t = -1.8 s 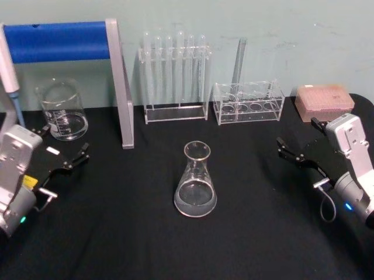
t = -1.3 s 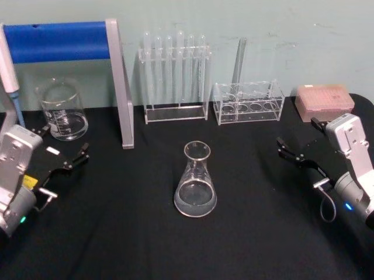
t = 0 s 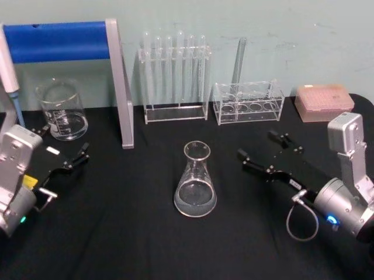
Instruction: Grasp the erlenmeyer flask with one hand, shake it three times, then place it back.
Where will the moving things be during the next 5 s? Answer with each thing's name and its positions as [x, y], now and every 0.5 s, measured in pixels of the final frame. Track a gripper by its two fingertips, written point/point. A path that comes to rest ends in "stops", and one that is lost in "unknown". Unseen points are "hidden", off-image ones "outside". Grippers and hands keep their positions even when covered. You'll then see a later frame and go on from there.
glass erlenmeyer flask: [196, 182] [196, 182] [196, 182] [196, 182] [196, 182] [196, 182] [196, 182] [196, 182] [197, 180] [202, 161] [208, 138]
robot's right gripper: [242, 151]/[271, 132] [217, 171]/[244, 148] [203, 176]/[228, 152] [191, 169]/[216, 144] [184, 166]/[209, 141] [179, 165]/[204, 141] [179, 166]/[204, 141] [183, 161]/[199, 145] [186, 158]/[197, 147] [190, 137]/[202, 126] [197, 112]/[210, 101]

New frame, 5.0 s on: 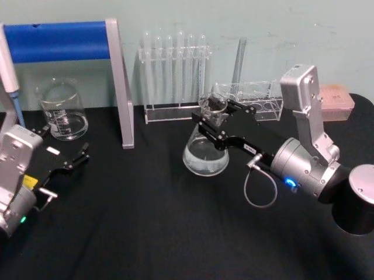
glass erlenmeyer flask: [208, 138] [209, 137] [209, 136] [202, 142] [174, 165] [168, 169] [169, 168] [209, 141] [249, 113] [238, 119] [188, 150]
robot's right gripper: [197, 112]/[210, 101] [199, 110]/[213, 99] [198, 110]/[212, 99] [193, 113]/[207, 102] [160, 139]/[173, 125] [137, 165]/[149, 148] [153, 145]/[165, 130] [204, 104]/[218, 94] [240, 87]/[255, 79] [230, 92]/[245, 84] [175, 125]/[188, 113]

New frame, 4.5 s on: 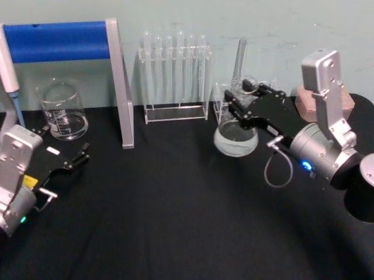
glass erlenmeyer flask: [238, 119] [188, 150] [166, 173] [174, 163] [211, 131] [244, 113] [235, 117] [213, 129] [183, 153] [154, 178] [172, 159]
robot's right gripper: [230, 92]/[245, 84] [175, 125]/[188, 113] [143, 157]/[154, 141] [155, 142]/[168, 127] [198, 104]/[212, 94] [239, 85]/[254, 77] [245, 84]/[260, 77] [197, 103]/[211, 92] [153, 135]/[165, 120] [136, 155]/[148, 139] [151, 139]/[163, 124]

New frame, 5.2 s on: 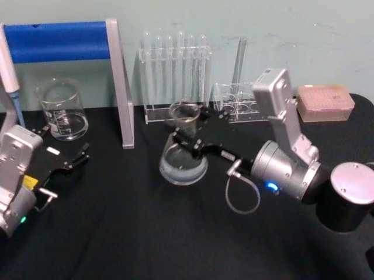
glass erlenmeyer flask: [184, 146] [229, 114] [244, 109] [242, 110] [217, 121] [210, 125] [206, 138] [198, 153] [190, 169] [187, 177] [186, 180]
robot's right gripper: [167, 123]/[180, 110] [218, 88]/[233, 79] [246, 77]/[261, 70] [237, 82]/[252, 73] [207, 94]/[221, 84] [200, 99]/[214, 89] [194, 112]/[208, 102] [185, 131]/[197, 121] [176, 149]/[188, 137] [173, 156]/[184, 144] [172, 160]/[183, 148]

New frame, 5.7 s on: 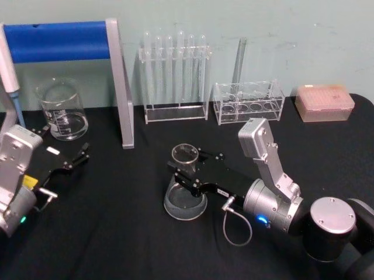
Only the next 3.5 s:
robot's right gripper: [172, 163]/[183, 151] [170, 164]/[184, 150] [166, 170]/[190, 144] [171, 175]/[195, 148] [201, 185]/[224, 156] [234, 145]/[263, 123] [248, 120]/[281, 99] [243, 127]/[274, 105]

